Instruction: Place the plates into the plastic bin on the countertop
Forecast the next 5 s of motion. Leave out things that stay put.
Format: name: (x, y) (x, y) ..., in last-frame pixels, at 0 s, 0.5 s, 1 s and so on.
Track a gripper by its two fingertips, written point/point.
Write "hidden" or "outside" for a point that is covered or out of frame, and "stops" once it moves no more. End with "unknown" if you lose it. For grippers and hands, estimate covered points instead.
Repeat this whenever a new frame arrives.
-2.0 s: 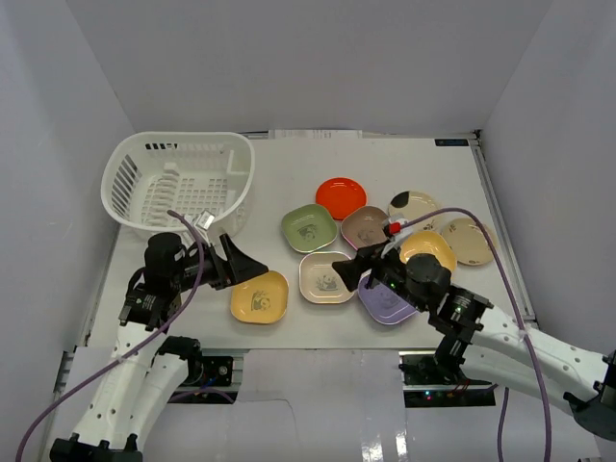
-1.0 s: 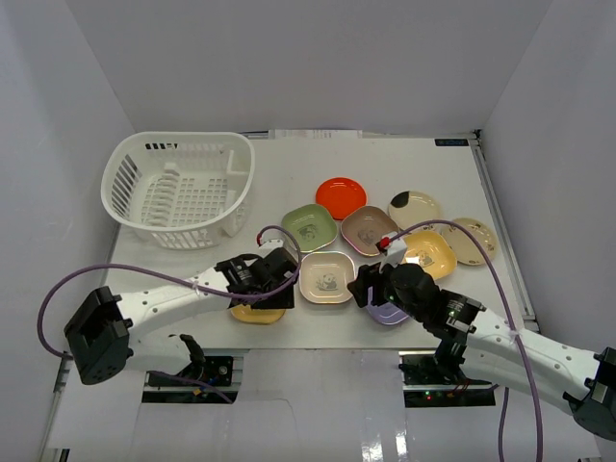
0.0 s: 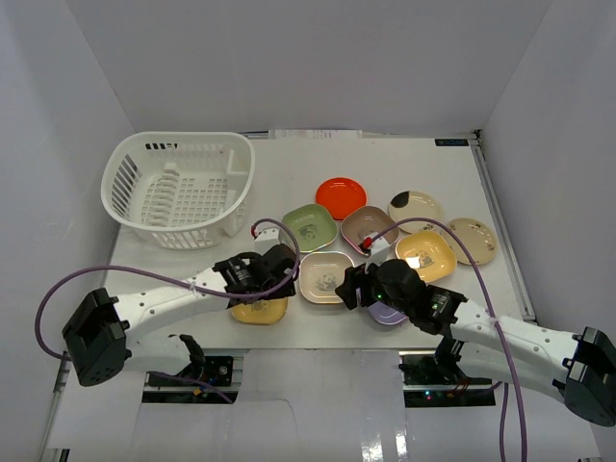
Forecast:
yellow square plate: (260, 297) (254, 299) (246, 245) (204, 153) (186, 198) (194, 220) stops
cream square plate: (327, 277) (327, 277) (327, 277) (327, 277) (327, 277) (329, 276) (323, 272) (310, 261) (306, 267) (310, 263) (288, 225)
green square plate: (309, 228) (309, 228) (309, 228) (309, 228) (309, 228) (308, 228) (299, 220) stops
robot's left gripper: (276, 289)/(292, 287) (280, 296)/(280, 296) (269, 227)/(269, 227) (216, 133)/(216, 133) (207, 192)/(207, 192) (205, 214)/(223, 209) (208, 186)/(234, 177) (246, 244)/(263, 238) (272, 256)/(284, 253) (280, 260)/(283, 260) (277, 223)/(277, 223)
robot's right gripper: (335, 289)/(353, 280) (333, 290)/(351, 281) (313, 289)/(332, 277) (298, 288)/(320, 272) (294, 285)/(316, 269) (295, 292)/(308, 281) (300, 291)/(300, 291) (293, 289)/(293, 289) (292, 297)/(292, 297) (295, 294)/(295, 294) (296, 291)/(314, 262)

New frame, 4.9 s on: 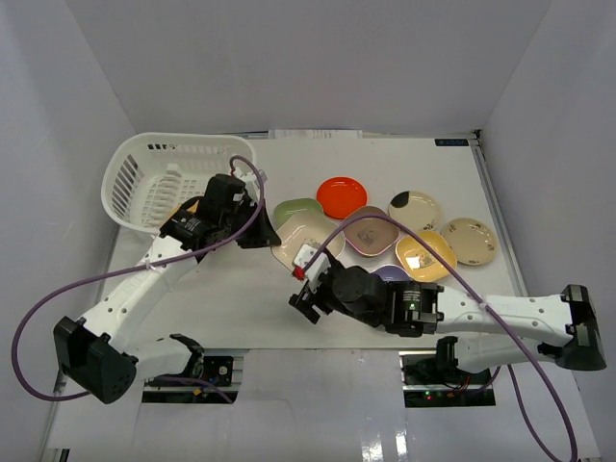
cream square plate: (308, 242) (217, 168) (197, 185) (190, 209) (190, 218) stops
green square plate: (299, 220) (299, 220) (299, 220) (299, 220) (299, 220) (299, 220) (299, 220) (303, 202) (252, 152) (197, 176) (191, 210)
brown square plate: (370, 231) (370, 231) (370, 231) (370, 231) (371, 229) (376, 212) (379, 211) (377, 220) (368, 227) (341, 246) (316, 235)
robot's left gripper: (280, 241)/(280, 241) (189, 166)/(189, 166) (173, 204)/(173, 204) (166, 219)/(187, 203) (199, 184)/(222, 174) (271, 228)/(291, 226) (270, 233)/(287, 228) (283, 228)/(283, 228) (253, 153)/(253, 153) (167, 199)/(167, 199) (163, 218)/(178, 211)
robot's right gripper: (291, 298)/(307, 269) (322, 274)/(338, 259) (345, 255)/(362, 247) (351, 248)/(369, 240) (357, 247)/(357, 247) (355, 224)/(355, 224) (360, 233)/(360, 233) (359, 243)/(359, 243) (354, 247)/(354, 247) (325, 270)/(325, 270) (306, 264)/(306, 264)

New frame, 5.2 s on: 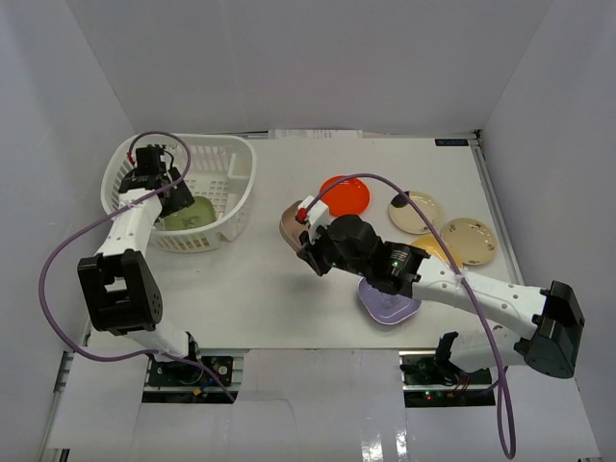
white plastic bin: (180, 191) (180, 191) (180, 191) (198, 195) (218, 201) stops
green square plate: (189, 217) (190, 218) (190, 218) (209, 226) (232, 231) (232, 233) hidden hidden hidden hidden hidden
brown square plate: (308, 227) (248, 177) (195, 171) (239, 177) (237, 171) (218, 201) (224, 227) (231, 233) stops
robot's left gripper: (158, 219)/(185, 206) (156, 176)/(183, 159) (156, 166)/(185, 157) (162, 177)/(192, 168) (164, 177)/(194, 168) (152, 175)/(186, 168) (153, 176)/(186, 168) (213, 194)/(232, 191) (321, 252)/(333, 254) (333, 290)/(358, 292) (349, 290)/(370, 291)
robot's right gripper: (297, 253)/(297, 253) (240, 207)/(240, 207) (190, 201)/(190, 201) (241, 204)/(241, 204) (243, 204)/(243, 204) (225, 231)/(225, 231) (221, 234)/(222, 215) (312, 193)/(315, 190) (423, 248)/(443, 255) (444, 261)/(458, 271) (447, 268)/(460, 278)

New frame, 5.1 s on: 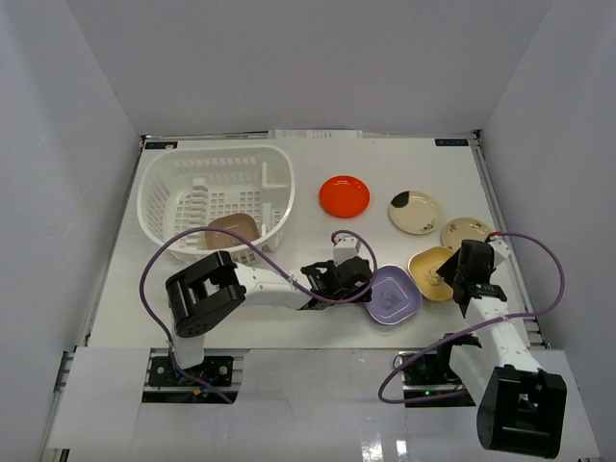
purple square plate: (391, 295) (381, 296) (360, 257) (279, 227) (229, 219) (233, 227) (232, 233) (233, 233) hidden hidden hidden
yellow square plate: (437, 273) (438, 274) (442, 281) (443, 282) (442, 282) (439, 283) (426, 279) (358, 254) (238, 216) (224, 229) (228, 235)
robot's left gripper: (351, 290)/(370, 291) (352, 288)/(352, 288) (330, 250)/(330, 250) (211, 205)/(211, 205) (193, 225)/(193, 225) (201, 228)/(205, 227) (187, 220)/(217, 211) (194, 192)/(222, 193) (158, 191)/(190, 204) (151, 189)/(184, 202) (152, 185)/(185, 195)
robot's right gripper: (446, 268)/(459, 278) (454, 265)/(470, 278) (449, 279)/(458, 288) (434, 270)/(448, 284) (412, 265)/(427, 273) (401, 279)/(418, 283) (410, 271)/(410, 271) (323, 238)/(323, 238) (209, 230)/(209, 230) (205, 241)/(205, 240) (212, 234)/(215, 226)

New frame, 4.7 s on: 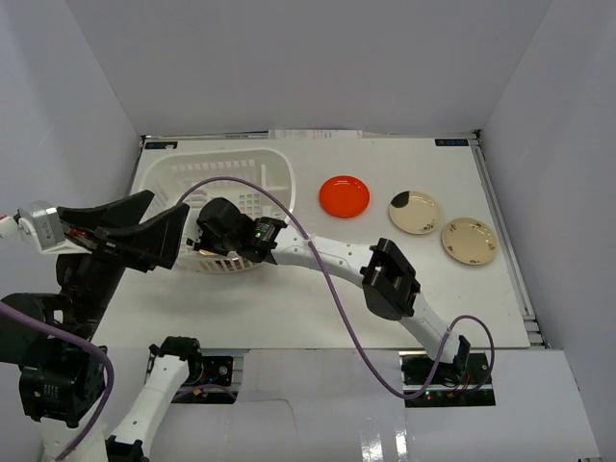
white plastic bin: (217, 208) (217, 208) (217, 208) (217, 208) (217, 208) (215, 208) (210, 208) (205, 208) (202, 211) stops
orange round plate: (344, 196) (344, 196) (344, 196) (344, 196) (344, 196) (344, 196) (344, 199) (346, 206) (355, 179) (283, 159) (227, 194)
beige floral round plate: (470, 241) (470, 241) (470, 241) (468, 236) (469, 226) (457, 211) (422, 201) (410, 194) (406, 176) (379, 178) (299, 200)
robot's left gripper: (152, 187)/(185, 198) (167, 186)/(199, 194) (247, 214)/(262, 210) (311, 241)/(330, 242) (330, 244)/(357, 240) (335, 239)/(356, 227) (335, 220)/(346, 208) (340, 212)/(340, 212) (337, 197)/(337, 197) (265, 173)/(265, 173) (197, 226)/(197, 226)
robot's right gripper: (205, 242)/(207, 236) (243, 213)/(248, 205) (449, 228)/(465, 240) (477, 254)/(483, 271) (477, 251)/(477, 251) (479, 226)/(479, 226) (437, 219)/(437, 219) (425, 218)/(425, 218) (436, 179)/(436, 179) (423, 180)/(423, 180) (312, 193)/(312, 193)

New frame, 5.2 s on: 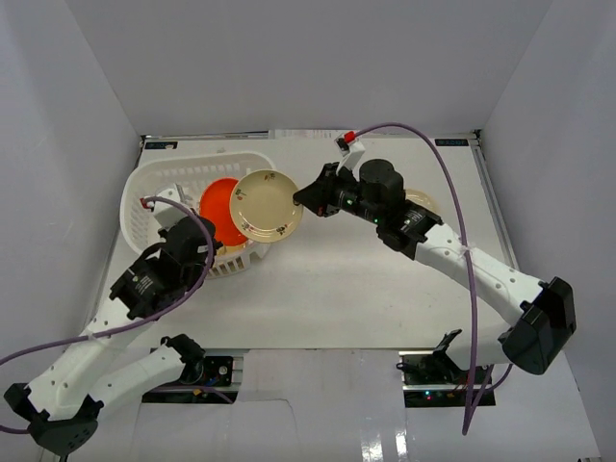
orange round plate: (231, 212) (223, 223) (216, 235) (216, 241) (215, 244) hidden hidden hidden hidden hidden hidden
beige floral round plate: (267, 206) (251, 193) (233, 196) (224, 215) (217, 237) stops
cream round plate with dark patch: (412, 211) (412, 211) (412, 211) (412, 211) (412, 211) (412, 211) (412, 211) (411, 191) (317, 189) (217, 219) (219, 235)
robot's left gripper: (205, 226)/(205, 226) (189, 230)/(189, 230) (191, 247)/(193, 246) (172, 248)/(196, 231) (174, 228)/(199, 213) (215, 232)/(237, 234) (253, 261)/(264, 282) (252, 260)/(264, 280) (228, 213)/(247, 232) (208, 213)/(232, 226) (206, 213)/(231, 221)
robot's right gripper: (296, 193)/(296, 193) (287, 177)/(287, 177) (254, 182)/(254, 182) (248, 199)/(248, 199) (225, 222)/(243, 213) (390, 184)/(409, 190) (435, 224)/(442, 234) (430, 216)/(430, 216) (340, 140)/(340, 140) (236, 205)/(236, 205) (220, 217)/(237, 206)

